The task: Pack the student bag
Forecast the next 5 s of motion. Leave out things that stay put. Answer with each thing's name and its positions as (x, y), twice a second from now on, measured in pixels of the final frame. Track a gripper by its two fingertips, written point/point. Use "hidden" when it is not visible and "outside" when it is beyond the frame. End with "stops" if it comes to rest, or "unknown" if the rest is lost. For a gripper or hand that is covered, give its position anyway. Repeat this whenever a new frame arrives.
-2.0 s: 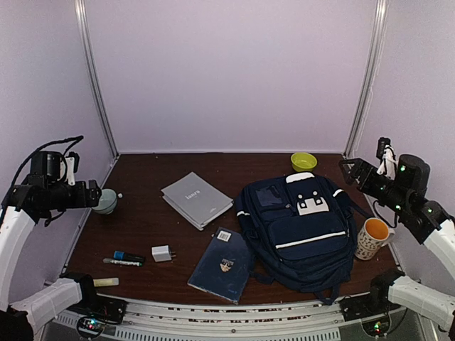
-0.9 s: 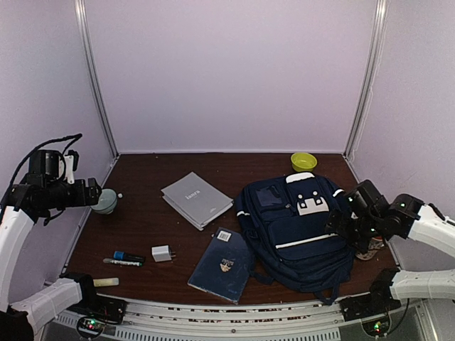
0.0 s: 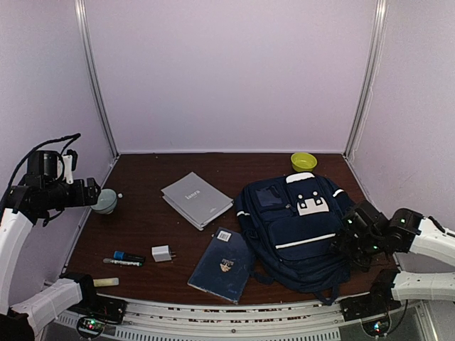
navy blue backpack: (297, 231) (296, 231) (292, 229) (284, 223) (279, 220) (276, 220) (273, 221) stops
grey notebook: (197, 200) (197, 200) (194, 199) (188, 198) (184, 198) (182, 198) stops
dark blue book with crest: (223, 265) (223, 265) (222, 264) (219, 260) (217, 259) (214, 259) (211, 259) (207, 259) stops
left gripper: (101, 188)/(99, 195) (101, 188)/(99, 195) (101, 188)/(99, 195) (101, 187)/(99, 195) (100, 185)/(98, 193) (127, 192)/(126, 195) (170, 205)/(171, 199) (212, 218)/(215, 203) (235, 233)/(239, 218) (262, 242)/(267, 231) (279, 244)/(284, 235)
right gripper: (331, 249)/(338, 232) (331, 254)/(338, 237) (328, 252)/(334, 237) (319, 242)/(325, 226) (317, 237)/(322, 221) (316, 233)/(320, 216) (316, 230)/(319, 210) (317, 227)/(319, 204) (316, 228)/(317, 208) (319, 226)/(322, 206) (323, 224)/(325, 204)

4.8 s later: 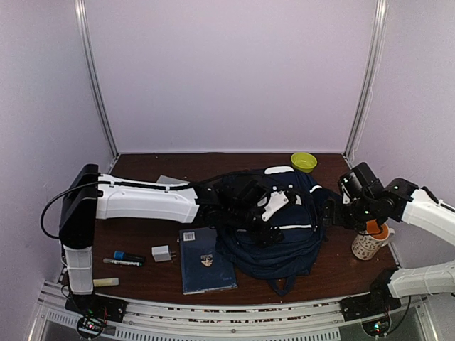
navy blue backpack: (270, 222) (270, 221) (269, 220) (268, 218) (263, 214) (257, 209) (252, 205) (246, 201) stops
grey notebook: (178, 198) (178, 198) (178, 198) (178, 198) (174, 198) (171, 198) (168, 198) stops
left gripper: (279, 243)/(284, 233) (280, 246)/(284, 238) (281, 249)/(285, 242) (280, 248)/(283, 243) (269, 229)/(272, 224) (262, 209)/(264, 204) (255, 196)/(258, 191) (250, 186)/(252, 182) (248, 181)/(250, 178) stops
right gripper: (322, 224)/(324, 202) (324, 225)/(325, 207) (327, 226)/(327, 211) (329, 227)/(327, 214) (325, 225)/(321, 214) (317, 220)/(311, 210) (310, 217)/(304, 207) (303, 213)/(299, 205) (297, 203)/(294, 197) (295, 202)/(293, 195) (295, 207)/(293, 201)

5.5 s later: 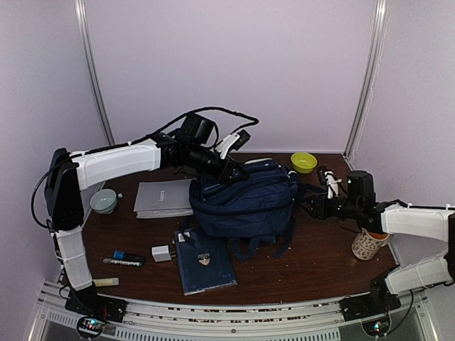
navy blue backpack: (244, 199) (243, 199) (241, 200) (239, 201) (239, 202) (242, 200) (243, 207) (242, 211) (230, 218) (216, 223) (212, 224)
grey notebook: (165, 199) (165, 199) (164, 199) (164, 199) (164, 199) (164, 199) (164, 199) (162, 199) (151, 200) (141, 201) (139, 202)
left gripper: (247, 179)/(249, 175) (247, 178)/(249, 174) (246, 178)/(248, 174) (244, 176)/(246, 173) (244, 176)/(246, 172) (245, 172)/(247, 169) (246, 185)/(248, 181) (243, 196)/(245, 192) (227, 206)/(229, 201) (211, 212)/(214, 207) (207, 213)/(209, 209)
right gripper: (304, 210)/(301, 202) (296, 207)/(294, 200) (289, 210)/(287, 204) (286, 212)/(284, 207) (289, 213)/(287, 208) (298, 209)/(296, 203) (301, 222)/(299, 217) (301, 230)/(298, 225) (294, 234)/(291, 228) (281, 243)/(278, 238) (271, 248)/(269, 242)

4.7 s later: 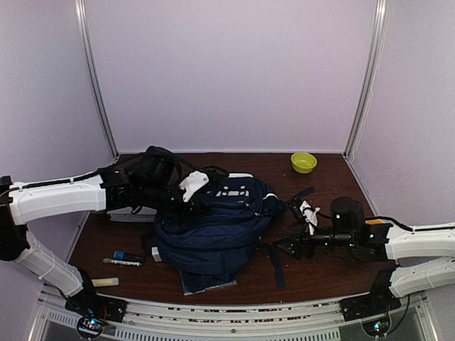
navy blue backpack: (213, 224) (212, 224) (212, 224) (211, 224) (211, 224) (212, 226) (215, 227) (219, 227) (244, 226) (243, 228) (238, 225)
left gripper: (207, 213)/(209, 209) (206, 213)/(209, 208) (206, 212)/(208, 208) (206, 212)/(208, 207) (207, 211)/(209, 207) (208, 213)/(210, 209) (215, 214)/(217, 210) (222, 216)/(224, 212) (252, 219)/(254, 214) (248, 222)/(250, 218) (239, 217)/(242, 213)
right gripper: (275, 248)/(272, 243) (269, 247)/(266, 241) (262, 247)/(260, 239) (257, 246)/(255, 238) (257, 246)/(255, 238) (254, 253)/(252, 248) (247, 254)/(245, 249) (239, 254)/(238, 249) (261, 256)/(260, 252) (250, 258)/(249, 254) (245, 253)/(244, 248)

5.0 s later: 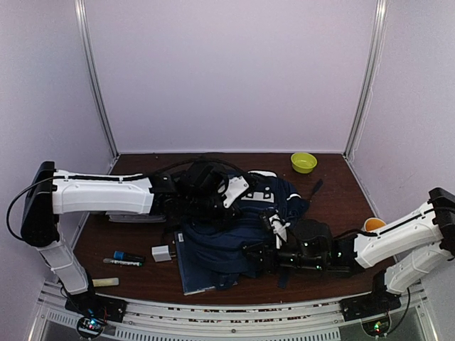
left gripper: (239, 217)/(241, 212) (237, 219)/(239, 215) (236, 221)/(238, 216) (235, 221)/(237, 217) (235, 221)/(237, 217) (235, 220)/(237, 216) (235, 215)/(237, 211) (236, 214)/(238, 210) (246, 209)/(248, 205) (248, 210)/(250, 205) (246, 213)/(248, 209)
right gripper: (245, 252)/(243, 248) (261, 249)/(259, 242) (268, 256)/(270, 245) (261, 266)/(266, 253) (250, 262)/(251, 253) (246, 258)/(245, 253) (239, 258)/(238, 253) (238, 257)/(237, 252) (240, 252)/(239, 248) (230, 262)/(229, 257) (227, 265)/(226, 260)

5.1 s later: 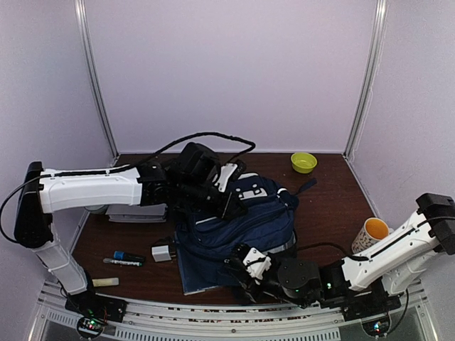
navy blue backpack: (235, 226) (234, 231) (232, 234) (230, 236) (228, 237) (228, 239) (228, 241) (237, 243) (246, 242) (251, 235) (252, 232)
left gripper: (245, 214)/(247, 210) (241, 219)/(243, 214) (237, 223)/(239, 219) (234, 225)/(236, 221) (231, 226)/(233, 222) (231, 229)/(233, 225) (232, 232)/(234, 228) (241, 228)/(243, 223) (238, 223)/(242, 216) (192, 227)/(207, 211) (181, 247)/(197, 232)
right gripper: (226, 266)/(225, 261) (257, 260)/(254, 252) (265, 251)/(261, 245) (270, 235)/(271, 218) (265, 221)/(271, 199) (256, 221)/(261, 206) (256, 228)/(259, 221) (265, 231)/(265, 226) (272, 233)/(271, 228) (266, 230)/(266, 225) (266, 224)/(265, 219)

